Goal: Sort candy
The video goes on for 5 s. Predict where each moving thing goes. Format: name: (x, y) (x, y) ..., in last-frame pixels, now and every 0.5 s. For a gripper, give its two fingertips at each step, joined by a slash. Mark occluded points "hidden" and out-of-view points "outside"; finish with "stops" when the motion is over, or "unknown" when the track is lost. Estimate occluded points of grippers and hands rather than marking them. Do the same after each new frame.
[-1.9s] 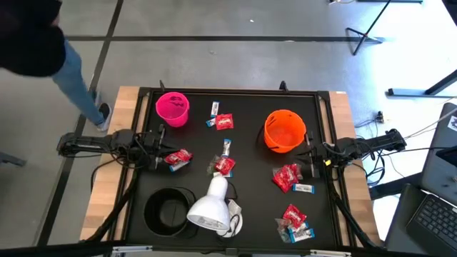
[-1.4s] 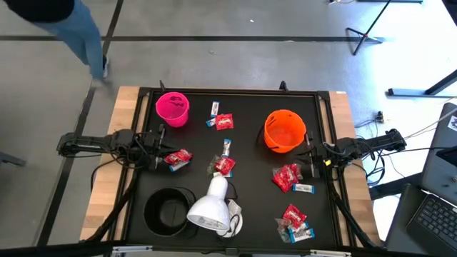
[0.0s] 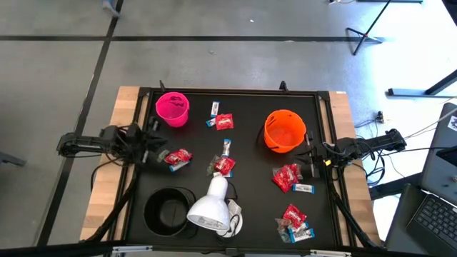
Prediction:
left gripper: (169, 140)/(169, 142) (168, 117)/(169, 119) (172, 115)/(173, 118) (186, 122)/(186, 124) (184, 141)/(182, 147) (184, 147)/(180, 159) (186, 148)/(183, 161) (186, 148)/(183, 161) (185, 151)/(183, 161) (184, 153)/(183, 160) (183, 155)/(182, 158)

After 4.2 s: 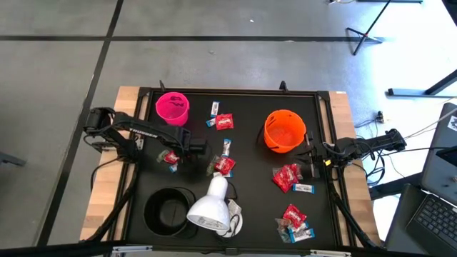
red candy packet: hidden hidden hidden hidden (214, 124) (224, 125) (233, 121) (239, 116) (240, 119) (242, 120) (243, 120)
left gripper: (184, 152)/(183, 161) (183, 154)/(182, 159) (188, 150)/(187, 153) (200, 134)/(199, 136) (210, 123)/(210, 125) (219, 123)/(218, 125) (226, 119)/(225, 121) (232, 112)/(231, 114) (233, 115)/(232, 117) (235, 116)/(234, 118) (237, 116)/(236, 118)
right gripper: (293, 157)/(293, 155) (293, 157)/(293, 155) (293, 157)/(293, 155) (293, 157)/(293, 155) (293, 157)/(293, 155) (293, 157)/(293, 155) (293, 157)/(293, 155) (293, 157)/(293, 155) (293, 157)/(293, 155) (292, 149)/(292, 147) (292, 141)/(292, 139)

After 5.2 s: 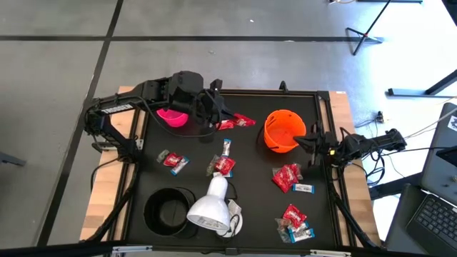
red candy packet: (243, 121) (247, 133) stops
left gripper: (237, 116)/(236, 119) (241, 128)/(241, 131) (242, 129)/(241, 132) (242, 130)/(241, 133) (242, 131)/(241, 133) (242, 131)/(242, 133) (243, 131)/(242, 133) (244, 128)/(244, 131) stops
right gripper: (293, 138)/(293, 137) (291, 137)/(292, 135) (282, 139)/(283, 134) (272, 141)/(273, 134) (263, 143)/(264, 133) (262, 142)/(264, 132) (262, 141)/(264, 131) (257, 139)/(259, 129) (251, 142)/(253, 132) (250, 141)/(252, 133) (250, 138)/(251, 136)

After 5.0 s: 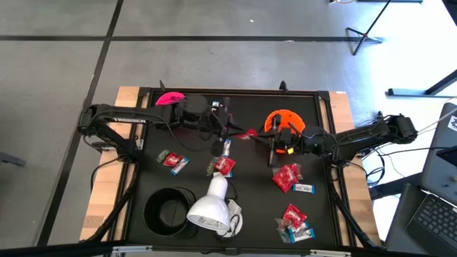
red candy packet: (247, 134) (268, 122) (276, 122) (277, 129) (277, 136) stops
left gripper: (246, 131)/(246, 133) (231, 117)/(231, 127) (214, 113)/(214, 126) (198, 116)/(196, 128) (181, 118)/(177, 130) (173, 130)/(169, 142) (172, 148)/(166, 159) (173, 151)/(167, 164) (174, 154)/(169, 165) (175, 156)/(171, 164) (179, 156)/(177, 159)
right gripper: (250, 138)/(251, 136) (271, 126)/(272, 124) (281, 123)/(282, 120) (283, 126)/(285, 121) stops

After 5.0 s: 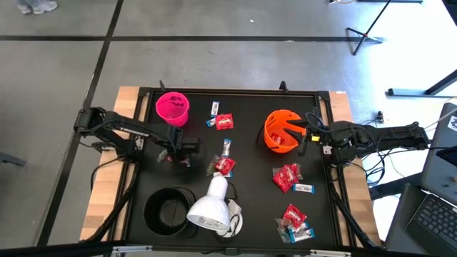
red candy packet: (175, 158) (193, 151) (207, 138) (214, 131) (223, 125) (232, 124) (241, 123) (248, 129) (249, 137) (248, 145) (248, 147)
left gripper: (179, 156)/(177, 159) (191, 148)/(191, 151) (205, 136)/(204, 138) (212, 130)/(211, 132) (221, 124)/(220, 126) (229, 123)/(229, 126) (237, 123)/(237, 125) (243, 129)/(243, 131) (245, 136)/(244, 138) (243, 143)/(242, 146) (241, 146)/(241, 148)
right gripper: (283, 128)/(286, 121) (283, 128)/(286, 121) (283, 128)/(286, 121) (282, 129)/(285, 121) (279, 130)/(282, 122) (274, 130)/(277, 122) (268, 131)/(272, 123) (258, 133)/(261, 124) (255, 138)/(257, 129) (255, 147)/(256, 137) (255, 148)/(256, 138)

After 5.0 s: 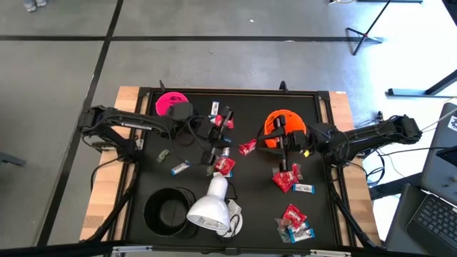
red candy packet: (248, 147) (253, 149) (255, 147) (257, 143) (263, 138) (275, 132) (287, 125) (287, 131) (285, 138) stops
left gripper: (241, 146)/(241, 148) (247, 147)/(246, 149) (249, 145)/(248, 147) (251, 140)/(250, 143) (247, 133)/(246, 138) (232, 123)/(232, 131) (218, 113)/(219, 124) (198, 120)/(197, 131) (178, 132)/(174, 143) (171, 144)/(166, 155) (165, 150)/(160, 162)
right gripper: (255, 148)/(256, 138) (256, 148)/(256, 138) (258, 146)/(258, 140) (261, 144)/(260, 141) (266, 140)/(266, 138) (276, 135)/(276, 133) (286, 129)/(287, 127) (288, 128)/(290, 124) (287, 129)/(290, 123) (285, 130)/(288, 123) (284, 130)/(286, 123)

